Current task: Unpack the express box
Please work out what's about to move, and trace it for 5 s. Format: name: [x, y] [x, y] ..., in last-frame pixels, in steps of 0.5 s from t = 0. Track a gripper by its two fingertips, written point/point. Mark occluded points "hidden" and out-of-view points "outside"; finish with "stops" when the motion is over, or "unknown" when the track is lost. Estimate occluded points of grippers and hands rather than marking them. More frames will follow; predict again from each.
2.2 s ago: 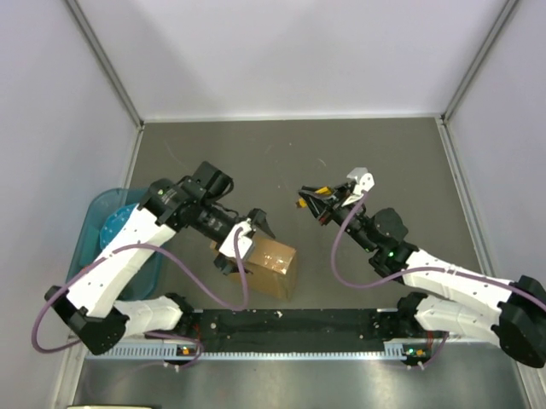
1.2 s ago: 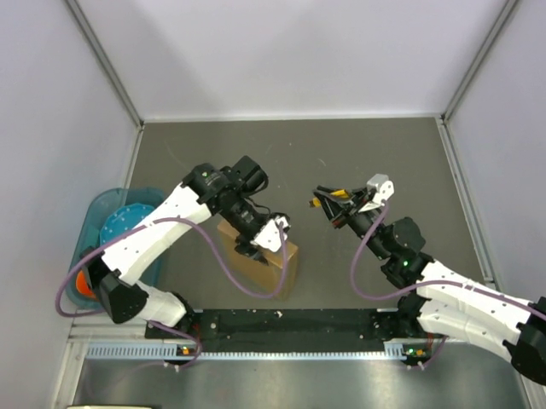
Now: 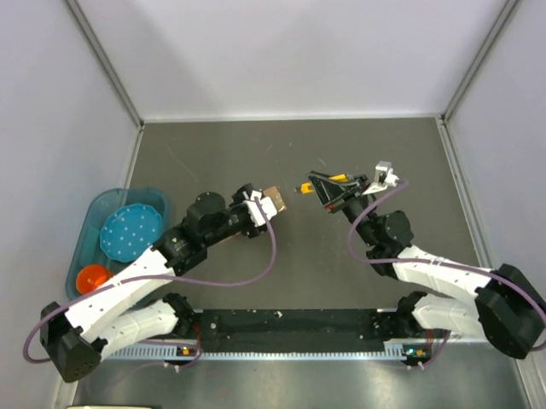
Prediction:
brown cardboard box: [249, 216] [281, 228] [275, 233] [275, 231] [278, 218] [283, 203] [276, 209] [275, 217] stops
yellow utility knife: [322, 183] [343, 185] [330, 189] [315, 191] [324, 189] [340, 186] [340, 186] [337, 185] [335, 184] [337, 183] [343, 182]
robot's left gripper: [264, 194]/[274, 215] [288, 209]/[293, 234] [265, 218]/[273, 242] [260, 216]/[270, 239] [261, 198]/[273, 219] [280, 174]/[293, 190] [242, 205]/[255, 224] [231, 230]/[239, 248] [227, 237]/[235, 262] [217, 244]/[224, 270] [208, 202]/[222, 231]
robot's right gripper: [310, 172]/[312, 171] [330, 172]/[331, 170] [313, 181]/[315, 178] [295, 183]/[298, 180] [313, 184]/[316, 182] [331, 176]/[335, 174] [327, 177]/[331, 175] stops

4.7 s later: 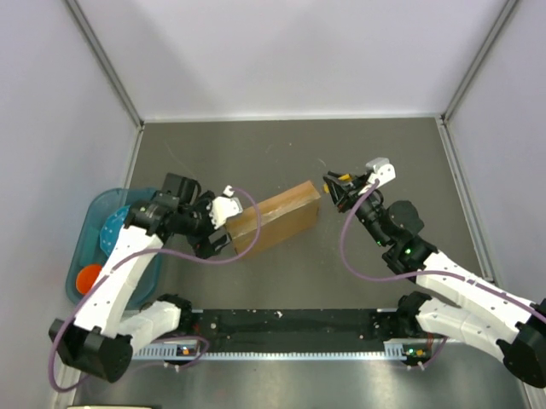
brown cardboard box: [273, 220] [273, 220] [273, 220] [273, 220] [272, 220] [270, 220] [276, 224] [282, 228] stops
yellow utility knife: [337, 182] [349, 181] [359, 180] [364, 180] [367, 179] [373, 179] [364, 187] [356, 195] [348, 196] [344, 193] [342, 193]
robot's left gripper: [209, 224]/[220, 252] [234, 183]/[246, 210] [272, 193]/[279, 217] [270, 199]/[280, 221] [265, 214]/[274, 232] [264, 214]/[271, 230] [268, 231]/[272, 250] [278, 226]/[285, 244] stops
robot's right gripper: [325, 173]/[329, 172] [333, 171]/[336, 170] [349, 169]/[353, 167] [353, 168]/[357, 167] [355, 167]/[359, 166] [362, 165]/[366, 164] [357, 173]/[361, 171] [341, 186]/[344, 184] [335, 187]/[338, 186] [334, 183]/[337, 181] [330, 185]/[333, 183]

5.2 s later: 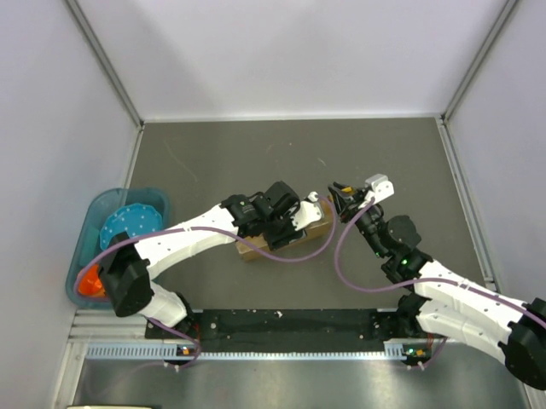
brown cardboard box: [285, 230] [285, 230] [286, 231] [286, 231] [288, 232] [291, 232] [293, 230] [293, 211] [293, 205] stops
yellow utility knife: [340, 193] [342, 193] [342, 196] [341, 200] [351, 202] [367, 202] [372, 205] [320, 227] [285, 227] [271, 224] [271, 221]
robot's left gripper: [277, 226]/[284, 243] [278, 226]/[284, 243] [278, 226]/[284, 243] [278, 226]/[285, 244] [280, 230]/[289, 247] [280, 231]/[289, 247] [283, 226]/[295, 240] [282, 200]/[295, 213] stops
robot's right gripper: [330, 184]/[334, 183] [332, 184]/[335, 182] [331, 187]/[335, 185] [332, 193]/[335, 191] [334, 196]/[338, 195] [335, 200]/[339, 198] [375, 189]/[378, 186] [303, 232]/[304, 228] [266, 225]/[267, 221] [254, 220]/[256, 216] [255, 219]/[256, 215]

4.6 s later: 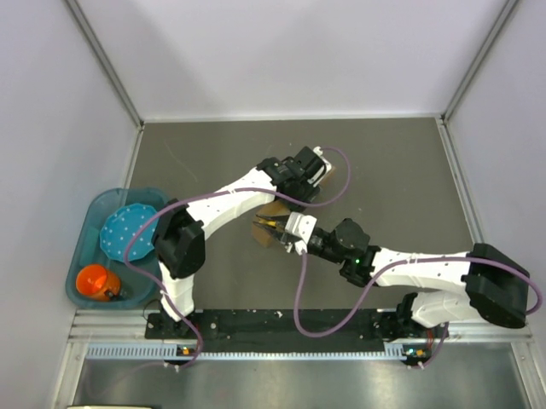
yellow utility knife: [270, 223] [271, 221] [269, 220] [269, 218] [270, 216] [270, 216] [270, 215] [273, 216] [277, 217] [278, 218] [283, 222]
robot's right gripper: [254, 220]/[256, 216] [255, 218]/[257, 214] [253, 218]/[255, 214] [254, 215]/[256, 211] [255, 213]/[256, 209] [254, 214]/[255, 210] [254, 213]/[255, 209] [257, 212]/[259, 208] [262, 215]/[263, 211] [262, 216]/[264, 212] [269, 220]/[270, 217]

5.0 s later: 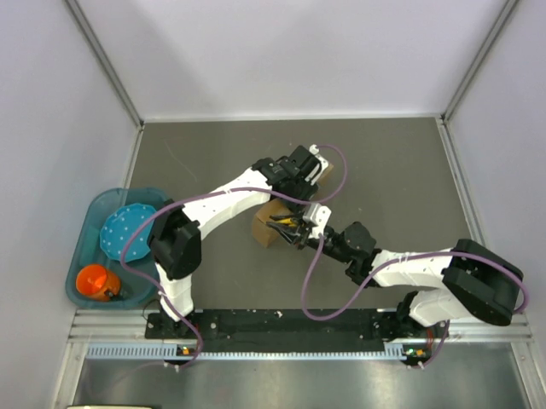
brown cardboard box: [292, 204] [292, 204] [291, 204] [287, 205] [284, 207] [280, 209] [284, 218] [287, 224] [286, 227] [285, 233] [283, 237]
yellow utility knife: [283, 222] [287, 223] [282, 220] [306, 217] [330, 213] [354, 210] [349, 214] [345, 216] stops
robot's left gripper: [282, 198]/[296, 210] [282, 198]/[296, 210] [283, 197]/[296, 209] [281, 198]/[293, 211] [280, 199]/[290, 213] [267, 204]/[274, 220] [276, 217]/[280, 234] [279, 216]/[281, 233] [279, 215]/[279, 233] [275, 225]/[270, 244] [283, 224]/[276, 243]
robot's right gripper: [269, 220]/[270, 217] [273, 223]/[274, 219] [270, 219]/[272, 216] [338, 167]/[341, 165] [369, 180]/[372, 181] [349, 204]/[351, 206] [343, 219]/[348, 222] [346, 222]/[361, 229] [332, 223]/[347, 217] [314, 247]/[330, 225] [306, 255]/[317, 225]

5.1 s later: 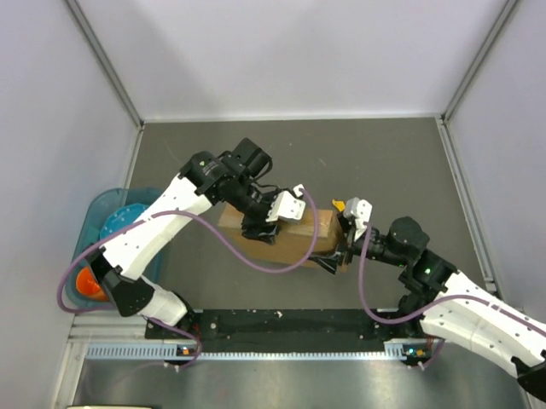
brown cardboard box: [282, 237] [289, 237] [295, 238] [293, 241] [294, 239] [291, 239] [290, 238] [291, 238] [292, 238] [288, 257] [286, 251]
robot's left gripper: [281, 224]/[275, 244] [283, 221]/[277, 242] [285, 206]/[274, 245] [290, 198]/[284, 235] [292, 201]/[287, 230] [287, 204]/[283, 229] [284, 202]/[280, 225] [282, 200]/[279, 222] [280, 190]/[280, 212] [273, 159]/[278, 183] [271, 199]/[270, 238]
robot's right gripper: [304, 254]/[314, 226] [308, 249]/[314, 228] [310, 250]/[317, 232] [311, 252]/[317, 234] [310, 251]/[318, 233] [307, 251]/[314, 233] [305, 249]/[313, 231] [306, 249]/[314, 231] [306, 243]/[316, 226] [305, 270]/[311, 251] [301, 265]/[307, 247]

